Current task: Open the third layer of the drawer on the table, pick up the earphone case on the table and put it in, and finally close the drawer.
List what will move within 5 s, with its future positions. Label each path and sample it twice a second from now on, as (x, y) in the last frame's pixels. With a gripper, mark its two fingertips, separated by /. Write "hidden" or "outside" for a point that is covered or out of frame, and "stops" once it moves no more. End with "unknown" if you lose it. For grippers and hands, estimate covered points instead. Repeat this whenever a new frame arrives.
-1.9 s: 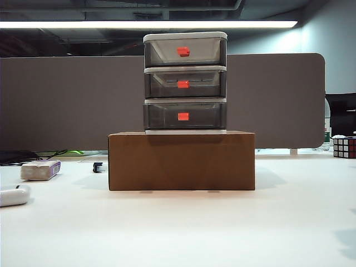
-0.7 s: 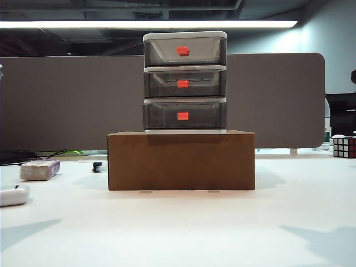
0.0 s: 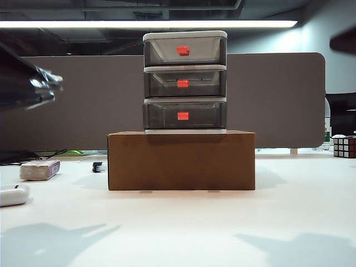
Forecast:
robot's left gripper: (49, 94)/(55, 85) (98, 89)/(105, 83) (124, 107)/(132, 103) (176, 126)/(196, 123) (168, 117)/(188, 114) (177, 116)/(196, 115) (170, 118)/(189, 117) (174, 118)/(191, 117) (187, 118)/(190, 118) (190, 131)/(192, 131) (182, 123)/(203, 122)
robot's right gripper: (334, 43)/(334, 43) (309, 60)/(309, 60) (275, 71)/(275, 71) (265, 79)/(265, 79) (264, 78)/(264, 78) (263, 77)/(263, 77) (263, 77)/(263, 77) (263, 77)/(263, 77) (263, 77)/(263, 77) (237, 64)/(237, 64) (220, 64)/(220, 64)

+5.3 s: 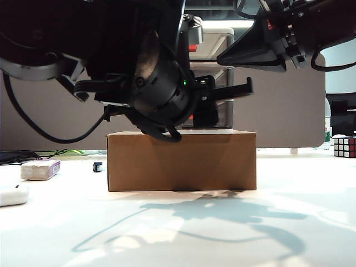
translucent third drawer with red handle: (191, 115) (192, 115) (193, 115) (198, 115) (206, 114) stops
robot's left gripper: (185, 120)/(201, 118) (190, 119)/(201, 117) (194, 118)/(197, 117) (197, 118)/(199, 117) (218, 121)/(221, 120) (210, 124)/(225, 123) (150, 98)/(174, 98) (48, 52)/(66, 50) outside outside/(15, 138) (8, 170)/(24, 182)
robot's right gripper: (220, 64)/(220, 64) (220, 63)/(220, 63) (214, 62)/(214, 62) (205, 68)/(205, 68) (202, 67)/(202, 67) (202, 68)/(202, 68) (201, 67)/(201, 67) (197, 51)/(197, 51) (211, 13)/(211, 13) (214, 32)/(214, 32) (214, 31)/(214, 31)

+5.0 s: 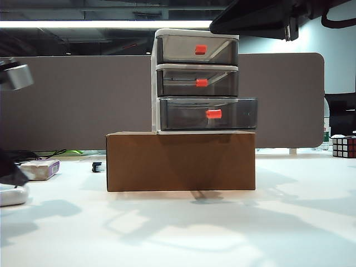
white earphone case: (10, 196) (10, 196) (10, 196) (13, 195) (24, 175) (53, 110) (156, 54) (205, 83) (204, 107) (204, 120) (203, 120)
robot's left gripper: (12, 170)/(27, 183) outside/(6, 164) (8, 186)/(14, 190) (10, 201)/(12, 209) (19, 204)/(20, 209) (57, 114)/(59, 118) (160, 54)/(165, 54) (206, 80)/(215, 84) (201, 82)/(216, 85) (198, 21)/(199, 21) (204, 107)/(205, 107)
robot's right gripper: (214, 31)/(214, 31) (214, 33)/(214, 33) (216, 37)/(216, 37) (217, 39)/(217, 39) (217, 40)/(217, 40) (218, 35)/(218, 35) (224, 13)/(224, 13) outside outside (237, 2)/(237, 2) (241, 7)/(241, 7)

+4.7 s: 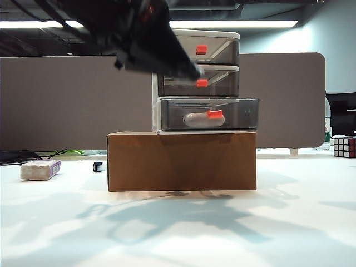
white earphone case: (204, 120) (202, 120) (198, 120) (195, 120) (193, 119) stops
translucent third drawer with red handle: (209, 114) (207, 114) (202, 114) (200, 115) (198, 115) stops
robot's left gripper: (196, 75)/(196, 74) (203, 114)/(204, 114) (189, 113)/(190, 113) (195, 124)/(196, 124) (195, 113)/(196, 113) (180, 113)/(181, 113) (133, 50)/(134, 50) (30, 44)/(31, 43) (16, 90)/(17, 89) outside outside
robot's right gripper: (238, 1)/(238, 1) (246, 16)/(246, 16) (247, 17)/(247, 17) (247, 17)/(247, 17) (247, 17)/(247, 17) (248, 17)/(248, 17) outside outside outside outside outside

